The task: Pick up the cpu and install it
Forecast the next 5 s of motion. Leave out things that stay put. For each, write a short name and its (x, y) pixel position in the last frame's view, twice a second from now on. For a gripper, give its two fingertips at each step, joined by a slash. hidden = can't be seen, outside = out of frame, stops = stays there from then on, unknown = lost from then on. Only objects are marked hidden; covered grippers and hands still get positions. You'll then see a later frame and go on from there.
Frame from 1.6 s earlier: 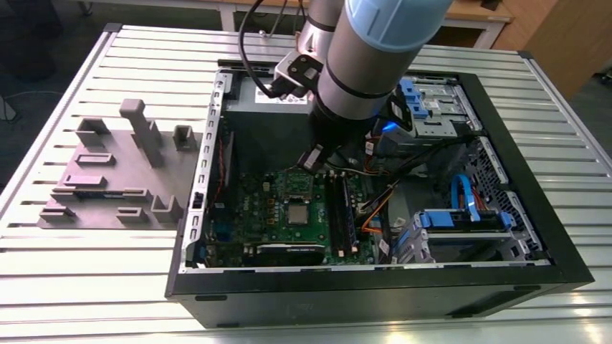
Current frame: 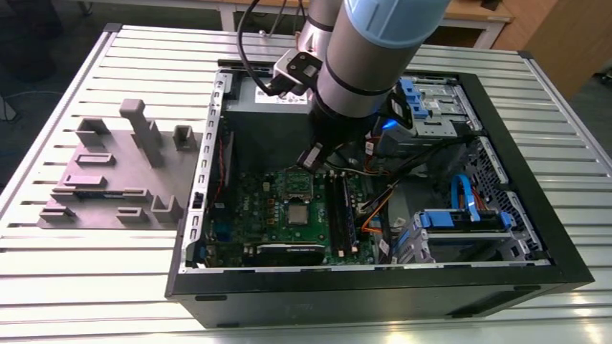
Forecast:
metal CPU socket load plate: (297, 182) (297, 182) (297, 182) (297, 183) (297, 183) (297, 184) (297, 186) (297, 187) (297, 189) (297, 191) (297, 196)
gripper: (319, 164)/(319, 164) (319, 165)/(319, 165) (319, 168)/(319, 168) (319, 170)/(319, 170) (319, 170)/(319, 170) (319, 171)/(319, 171) (318, 173)/(318, 173) (318, 175)/(317, 176) (317, 177)/(317, 177) stops

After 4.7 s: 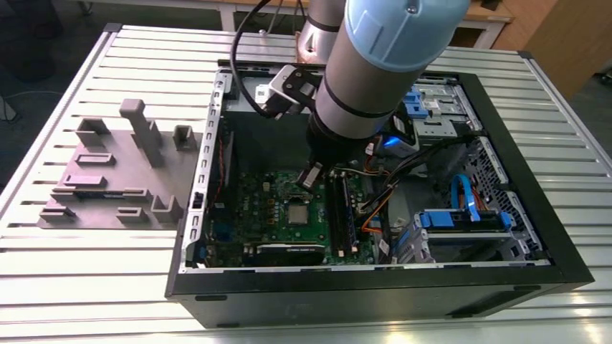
metal CPU socket load plate: (297, 192) (297, 199) (297, 206) (297, 213) stops
gripper: (317, 180)/(317, 180) (317, 181)/(317, 182) (317, 182)/(317, 182) (316, 183)/(315, 183) (312, 185)/(312, 185) (310, 189)/(310, 190) stops

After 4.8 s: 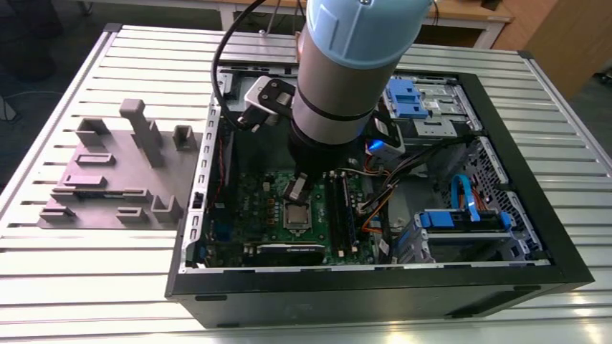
gripper: (307, 192)/(307, 192) (307, 192)/(307, 192) (319, 191)/(319, 192) (326, 186)/(326, 186) (329, 178)/(329, 179) (330, 172)/(330, 172) (330, 169)/(330, 170) (328, 167)/(328, 167) (324, 168)/(324, 168) (324, 170)/(324, 170) (324, 174)/(324, 174)

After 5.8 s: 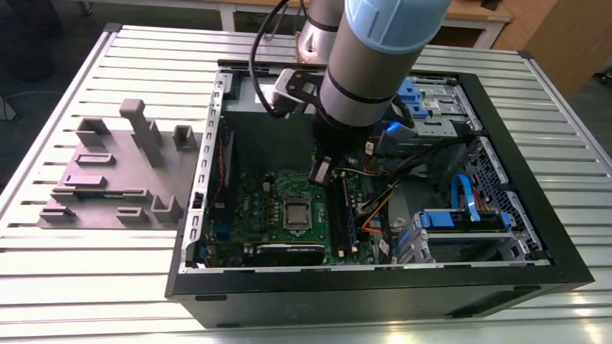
gripper: (322, 178)/(322, 178) (321, 180)/(321, 180) (322, 183)/(322, 183) (321, 185)/(321, 185) (321, 185)/(321, 185) (321, 187)/(321, 187) (321, 187)/(321, 187) (322, 191)/(322, 192) (322, 195)/(322, 195) stops

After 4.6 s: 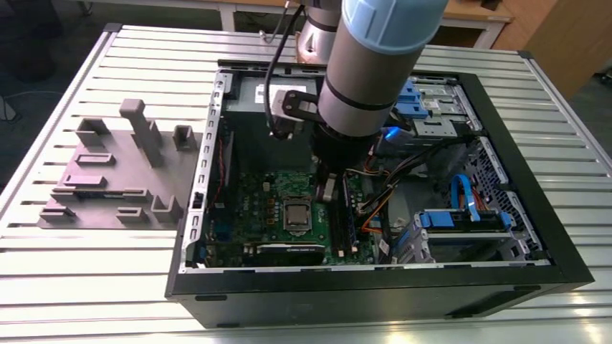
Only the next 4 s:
thin metal socket lever: (314, 195) (314, 196) (314, 198) (314, 201) (314, 203) (314, 206) (314, 210) stops
gripper: (322, 198)/(322, 198) (321, 200)/(321, 201) (321, 203)/(321, 203) (321, 206)/(321, 206) (321, 210)/(321, 210) (320, 215)/(320, 215) (319, 219)/(319, 219) stops

